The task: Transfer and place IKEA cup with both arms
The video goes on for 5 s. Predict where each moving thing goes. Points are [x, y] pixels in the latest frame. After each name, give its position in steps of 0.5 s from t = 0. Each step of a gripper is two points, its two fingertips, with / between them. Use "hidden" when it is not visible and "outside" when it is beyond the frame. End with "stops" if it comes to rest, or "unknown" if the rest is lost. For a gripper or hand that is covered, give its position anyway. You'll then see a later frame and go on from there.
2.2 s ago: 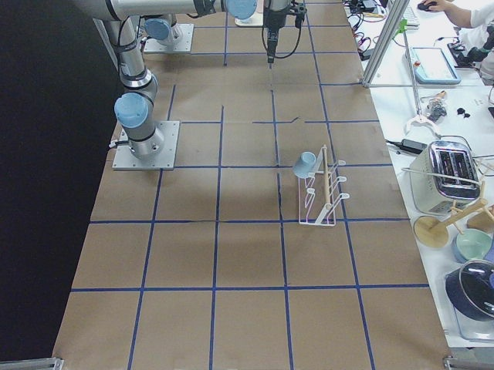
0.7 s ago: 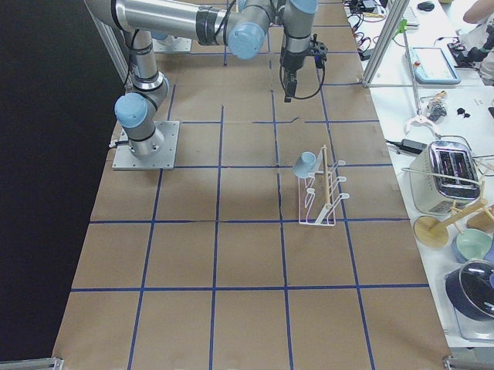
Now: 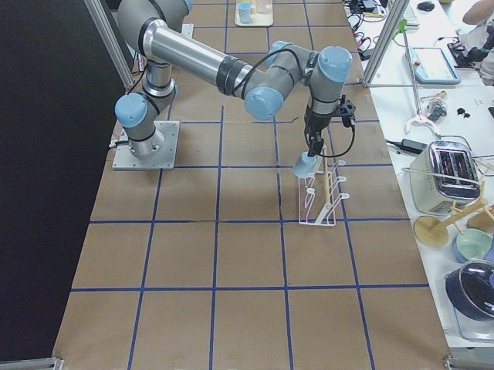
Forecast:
light blue cup: [304, 164] [304, 164] [304, 164] [304, 164] [304, 164] [304, 164] [305, 164] [307, 163] [309, 144] [310, 122] [307, 83]
black robot gripper: [312, 156]/[310, 149] [313, 160]/[311, 152] [314, 164]/[312, 156] [313, 166]/[311, 159] [311, 168]/[309, 161] [310, 169]/[309, 161] [309, 169]/[308, 161] [312, 166]/[311, 158] [313, 146]/[311, 139] [314, 123]/[310, 117] [309, 91]/[306, 82]

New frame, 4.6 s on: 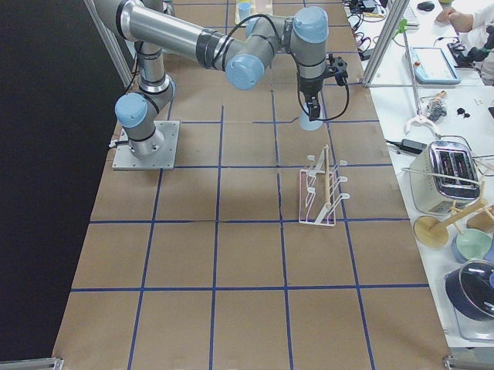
light blue cup: [310, 119] [306, 76] hidden hidden hidden hidden hidden hidden hidden hidden hidden
black robot gripper: [314, 119]/[310, 113] [308, 85]/[305, 76] [299, 56]/[296, 48] [289, 27]/[288, 20] [280, 18]/[279, 11] [279, 16]/[278, 9] [278, 16]/[278, 9] [278, 15]/[277, 8] [278, 15]/[277, 7] [278, 16]/[277, 8] [280, 21]/[279, 13]

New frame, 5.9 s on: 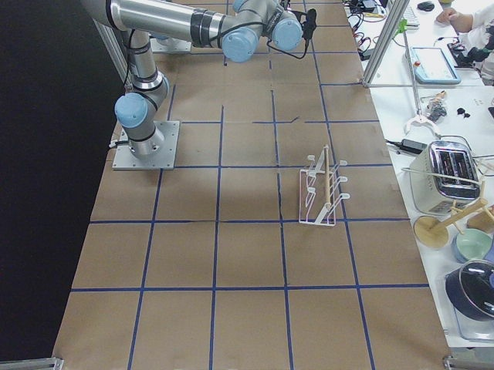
black robot gripper: [284, 31]/[283, 22] [287, 41]/[286, 33] [291, 51]/[290, 45] [292, 59]/[292, 54] [288, 62]/[288, 57] [286, 64]/[286, 59] stops

